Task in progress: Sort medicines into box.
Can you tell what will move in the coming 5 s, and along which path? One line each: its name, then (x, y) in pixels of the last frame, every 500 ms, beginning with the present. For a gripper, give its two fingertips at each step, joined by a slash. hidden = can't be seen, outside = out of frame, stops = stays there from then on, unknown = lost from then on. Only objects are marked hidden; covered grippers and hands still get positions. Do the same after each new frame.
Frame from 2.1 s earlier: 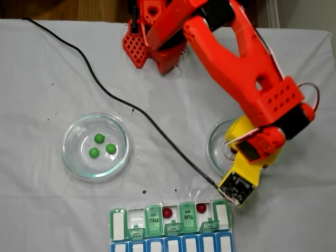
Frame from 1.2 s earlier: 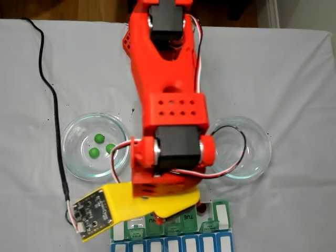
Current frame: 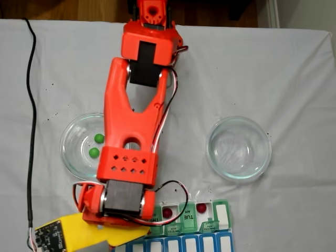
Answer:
gripper: (122, 221)/(123, 227) (132, 205)/(134, 211) (126, 218)/(128, 225) (129, 219)/(131, 225) (129, 218)/(137, 248) (130, 214)/(137, 237) (129, 180)/(130, 180) (102, 135)/(102, 135) (103, 139)/(103, 139) (101, 145)/(107, 150) (104, 145)/(113, 154)

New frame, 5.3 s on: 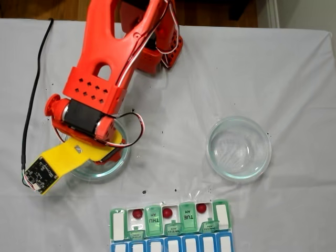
gripper: (103, 146)/(113, 158) (102, 151)/(112, 164) (106, 149)/(116, 162) (111, 143)/(122, 155) (111, 143)/(122, 155) (114, 139)/(125, 150) (116, 137)/(125, 148) (119, 134)/(123, 138) (114, 140)/(118, 145) (101, 158)/(106, 164) (171, 187)/(175, 192)

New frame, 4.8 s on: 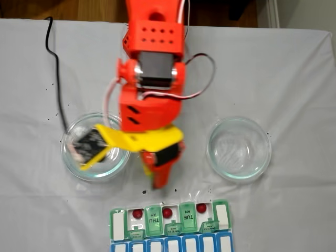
green round pill: (154, 178) (196, 192) (201, 197) (206, 208) (206, 211) (205, 216) stops
gripper: (144, 180)/(148, 186) (195, 196)/(200, 201) (200, 197)/(204, 202) (206, 211)/(210, 216) (205, 213)/(210, 218) (200, 204)/(212, 218) (179, 188)/(179, 188) (132, 143)/(132, 143) (95, 134)/(96, 135) (96, 139)/(106, 148) (98, 142)/(108, 152)

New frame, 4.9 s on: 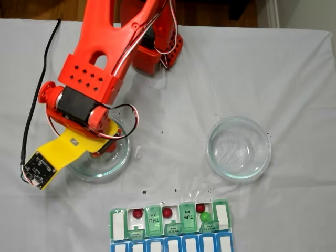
gripper: (99, 140)/(108, 149) (96, 146)/(108, 158) (99, 148)/(111, 160) (101, 147)/(113, 160) (102, 144)/(115, 156) (104, 132)/(119, 145) (100, 128)/(117, 137) (93, 129)/(109, 137) (87, 132)/(103, 139) (84, 133)/(99, 139) (85, 134)/(97, 139)

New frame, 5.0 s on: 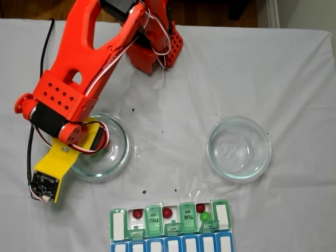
green round pill: hidden hidden hidden hidden hidden (149, 197) (159, 208) (168, 211) (171, 214) (173, 218) (173, 220)
gripper: (85, 134)/(97, 139) (85, 133)/(97, 138) (86, 134)/(95, 138) (90, 129)/(95, 132) (96, 142)/(101, 146) (146, 195)/(149, 200) (161, 205)/(165, 210) (171, 212)/(175, 216) (171, 214)/(175, 218) (171, 218)/(179, 226) (164, 211)/(165, 212)

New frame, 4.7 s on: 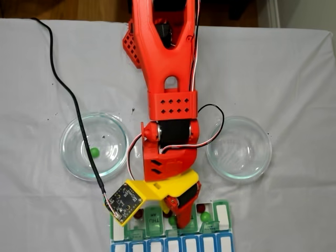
gripper: (170, 217)/(181, 228) (145, 203)/(145, 203) (102, 161)/(102, 161) (89, 146)/(97, 155) (79, 141)/(92, 152) (85, 148)/(98, 159) (87, 151)/(101, 161) (91, 151)/(105, 162) (92, 154)/(105, 165) (93, 154)/(105, 162) (94, 154)/(102, 159)

